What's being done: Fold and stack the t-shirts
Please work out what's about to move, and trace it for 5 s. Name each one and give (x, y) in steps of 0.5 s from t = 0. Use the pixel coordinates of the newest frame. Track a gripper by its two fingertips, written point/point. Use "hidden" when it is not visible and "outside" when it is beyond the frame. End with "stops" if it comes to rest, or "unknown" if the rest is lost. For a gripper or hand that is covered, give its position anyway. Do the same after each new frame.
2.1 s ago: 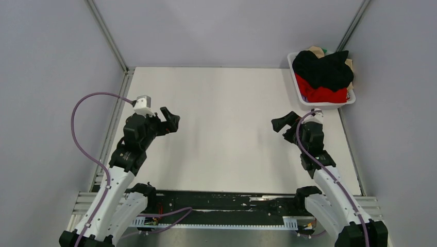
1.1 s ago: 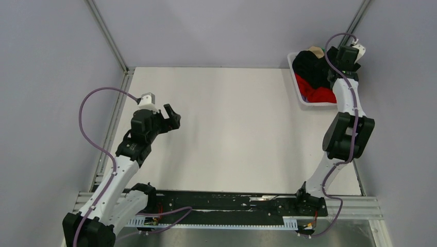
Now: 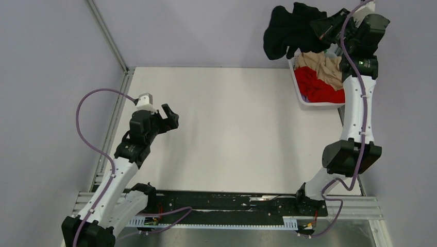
black t-shirt: (295, 30) (222, 92) (235, 138) (235, 138) (235, 138) (238, 136) (237, 136) (235, 135) (234, 119) (223, 104) (231, 123)
robot's left gripper: (159, 120)/(177, 115) (154, 122)/(172, 116) (164, 128)/(181, 122) (184, 159)/(200, 155) (197, 152)/(212, 150) (206, 145)/(208, 144) (203, 145)/(203, 145) (196, 147)/(196, 147) (181, 114)/(181, 114) (123, 89)/(123, 89) (95, 83)/(95, 83)
robot's right gripper: (312, 23)/(313, 23) (234, 84)/(235, 84) (253, 116)/(271, 126) (262, 120)/(280, 127) (260, 123)/(279, 130) (259, 123)/(278, 128) (241, 108)/(256, 107) (248, 112)/(248, 112) (280, 74)/(280, 74) (325, 54)/(326, 54) (362, 59)/(362, 59)

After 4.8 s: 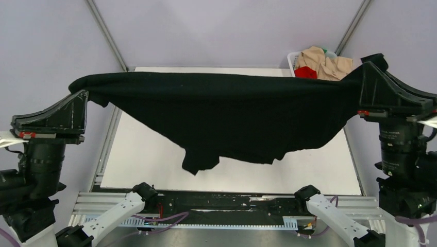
black t-shirt: (229, 113) (236, 138) (233, 149) (231, 151) (232, 147) (241, 126) (243, 123) stops
robot's left gripper: (87, 85)/(87, 85) (140, 98)/(140, 98) (141, 123)/(161, 114) (180, 134)/(197, 129) (186, 138)/(203, 133) (198, 126)/(214, 121) (169, 143)/(186, 136) (163, 146)/(175, 140) (169, 133)/(178, 129) (180, 120)/(181, 119) (174, 132)/(174, 132)
robot's right gripper: (366, 59)/(367, 59) (297, 56)/(298, 56) (264, 91)/(284, 93) (249, 137)/(266, 142) (250, 139)/(267, 148) (264, 111)/(280, 121) (270, 130)/(286, 140) (269, 144)/(284, 155) (270, 147)/(286, 158) stops

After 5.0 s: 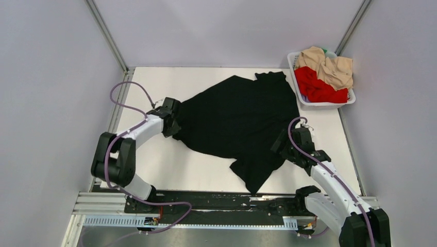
black t-shirt: (244, 122) (233, 132) (232, 132) (233, 132) (233, 128) (234, 118) (234, 118) (234, 118) (233, 117) (232, 101) (238, 109)
robot's left gripper: (173, 133)/(173, 133) (148, 158)/(167, 152) (152, 163)/(166, 152) (164, 152)/(164, 152) (165, 150)/(165, 150) (170, 148)/(170, 148) (172, 150)/(172, 150) (172, 151)/(172, 151) (172, 149)/(172, 149) (159, 93)/(159, 93) (124, 67)/(124, 67)
robot's right gripper: (272, 147)/(289, 157) (271, 149)/(288, 157) (270, 148)/(287, 157) (261, 155)/(278, 162) (253, 145)/(271, 152) (264, 120)/(282, 127) (270, 148)/(288, 158) (268, 153)/(281, 160) (273, 148)/(274, 148) (306, 88)/(307, 88) (364, 65)/(364, 65)

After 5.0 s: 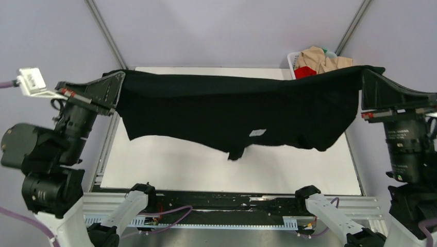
black t-shirt: (239, 109) (236, 143) (217, 141) (220, 135) (222, 131) (226, 129) (227, 130) (226, 140) (226, 146) stops
robot's left gripper: (122, 69)/(122, 69) (101, 96)/(101, 96) (153, 88)/(153, 88) (172, 92)/(172, 92) (165, 80)/(178, 71) (169, 85)/(182, 75) (173, 124)/(187, 115) (172, 147)/(187, 137) (170, 147)/(185, 136) (184, 115)/(198, 106) (184, 99)/(198, 90)
robot's right gripper: (366, 66)/(366, 66) (374, 80)/(375, 80) (312, 69)/(313, 70) (285, 82)/(285, 83) (282, 70)/(283, 71) (271, 78)/(288, 86) (248, 129)/(265, 135) (255, 142)/(272, 150) (257, 137)/(275, 145) (256, 114)/(273, 123) (256, 112)/(272, 122)

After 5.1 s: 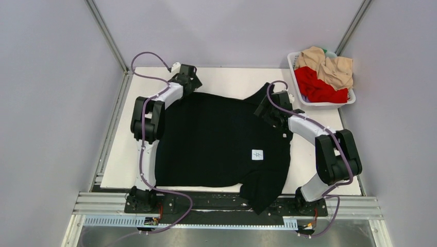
black t-shirt: (224, 143) (215, 130) (213, 129) (212, 129) (213, 131) (219, 139) (226, 145) (226, 145) (226, 145) stops
robot's left gripper: (183, 94)/(196, 85) (171, 79)/(185, 71) (160, 67)/(176, 63) (168, 83)/(182, 78) (173, 125)/(189, 118) (175, 150)/(191, 142) (173, 155)/(190, 148) (184, 135)/(201, 130) stops
robot's right gripper: (256, 113)/(271, 123) (250, 110)/(265, 118) (247, 106)/(262, 114) (241, 113)/(257, 118) (245, 132)/(262, 138) (262, 141)/(278, 152) (270, 144)/(287, 155) (257, 107)/(273, 115) (249, 101)/(263, 109) (244, 91)/(258, 99) (239, 78)/(252, 85)

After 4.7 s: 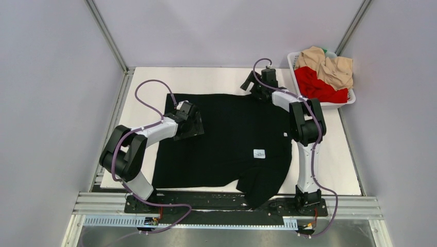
black t-shirt: (227, 143) (227, 142) (228, 141) (228, 141) (228, 140) (228, 140) (227, 139) (227, 139) (226, 131) (226, 121) (226, 118)
robot's left gripper: (183, 137)/(200, 132) (183, 137)/(200, 132) (183, 137)/(200, 132) (183, 137)/(201, 133) (184, 136)/(201, 132) (185, 136)/(202, 132) (180, 136)/(198, 131) (174, 136)/(192, 129) (175, 125)/(190, 117) (177, 112)/(191, 103) (177, 117)/(193, 108)
robot's right gripper: (242, 87)/(256, 95) (238, 75)/(250, 81) (244, 74)/(260, 78) (243, 91)/(257, 96) (240, 86)/(254, 92) (232, 77)/(245, 83) (238, 82)/(254, 86) (256, 118)/(273, 124) (256, 118)/(273, 124) (257, 103)/(273, 110) (267, 101)/(283, 110)

